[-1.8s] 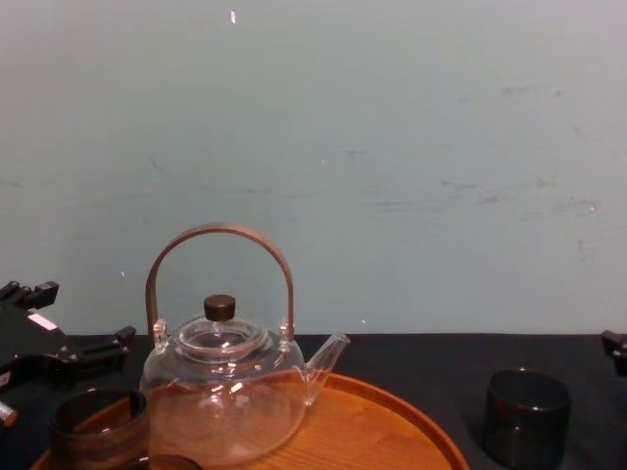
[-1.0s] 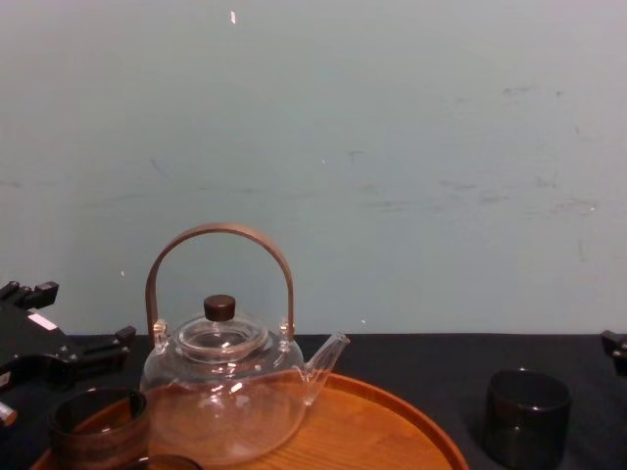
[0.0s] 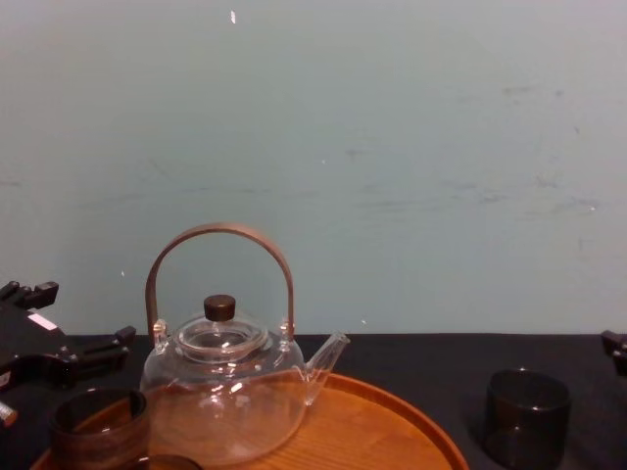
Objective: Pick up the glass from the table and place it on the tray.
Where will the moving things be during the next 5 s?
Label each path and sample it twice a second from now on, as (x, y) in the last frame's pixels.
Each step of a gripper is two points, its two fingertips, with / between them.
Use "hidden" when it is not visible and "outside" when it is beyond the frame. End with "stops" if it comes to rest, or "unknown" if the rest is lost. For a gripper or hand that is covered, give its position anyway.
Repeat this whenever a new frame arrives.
right gripper: (604, 341)/(625, 305) (612, 344)/(625, 309) (620, 347)/(625, 312) outside outside outside outside outside outside outside outside

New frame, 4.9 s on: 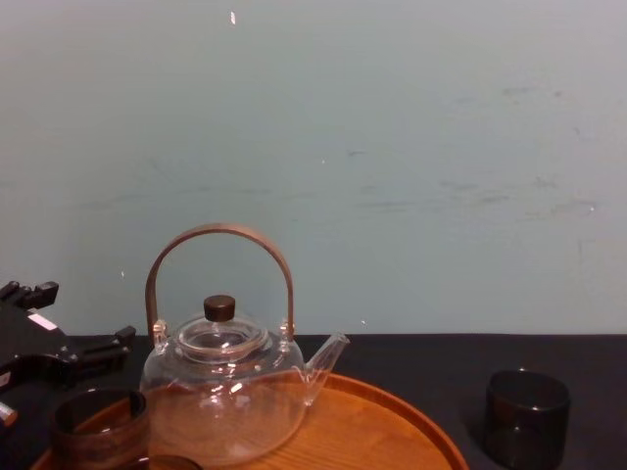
brown tinted glass: hidden hidden hidden hidden hidden (594, 429) (513, 406) (425, 418) (364, 443) (343, 465) (337, 467)
right gripper: outside outside outside outside outside outside (477, 421)/(504, 357) (386, 437)/(418, 368) (325, 459)/(359, 395) (306, 468)/(339, 426) (305, 468)/(338, 441)

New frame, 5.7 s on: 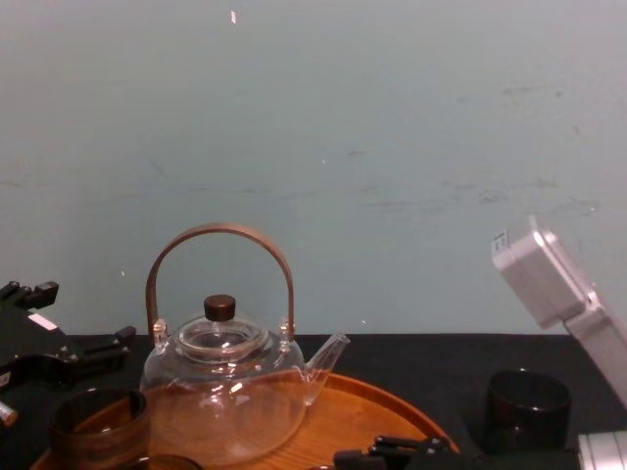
right gripper: (304, 468)/(338, 462) (304, 468)/(338, 462) (346, 468)/(376, 462) (422, 468)/(443, 452) (509, 468)/(526, 411) (566, 456)/(591, 391) (590, 442)/(624, 385) (576, 435)/(617, 388) (562, 427)/(610, 391) (529, 430)/(582, 393) (504, 423)/(555, 389)

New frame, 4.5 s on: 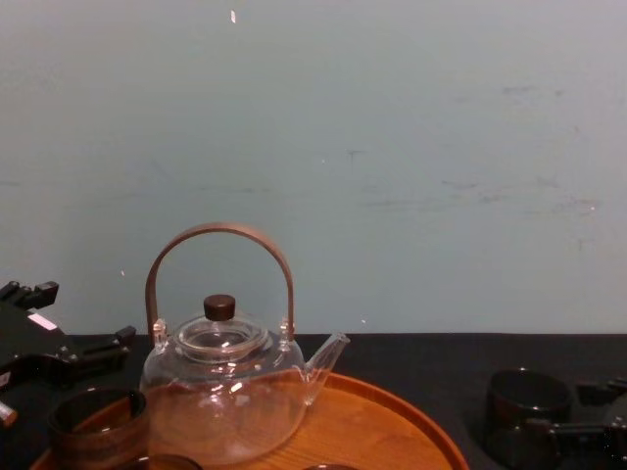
dark grey tinted glass: (526, 419) (521, 418) (517, 417) (518, 416) (518, 414) (511, 363) (483, 322) (398, 341) (369, 387) (366, 418) (368, 431)
right gripper: (526, 431)/(580, 394) (503, 423)/(553, 388) (489, 419)/(536, 386) (489, 416)/(535, 385) (490, 414)/(533, 384) (485, 363)/(528, 330) (457, 322)/(500, 285) (370, 344)/(416, 301) (342, 389)/(387, 346) (338, 423)/(383, 377) (341, 436)/(385, 391)

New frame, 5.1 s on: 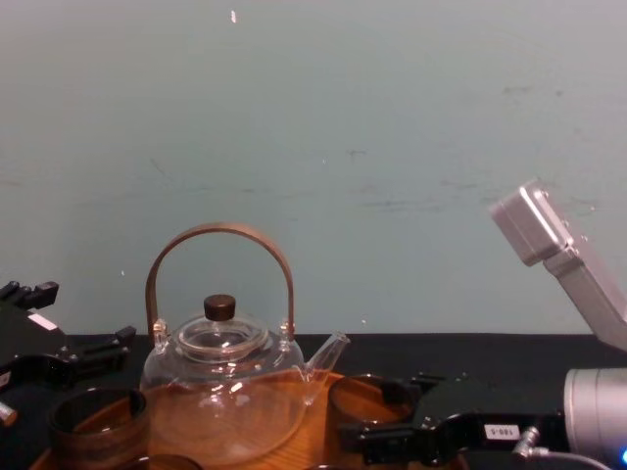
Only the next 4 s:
right gripper: (341, 438)/(385, 393) (346, 436)/(390, 388) (351, 434)/(396, 384) (401, 407)/(444, 357) (505, 352)/(554, 313) (573, 339)/(619, 307) (587, 356)/(625, 323) stops

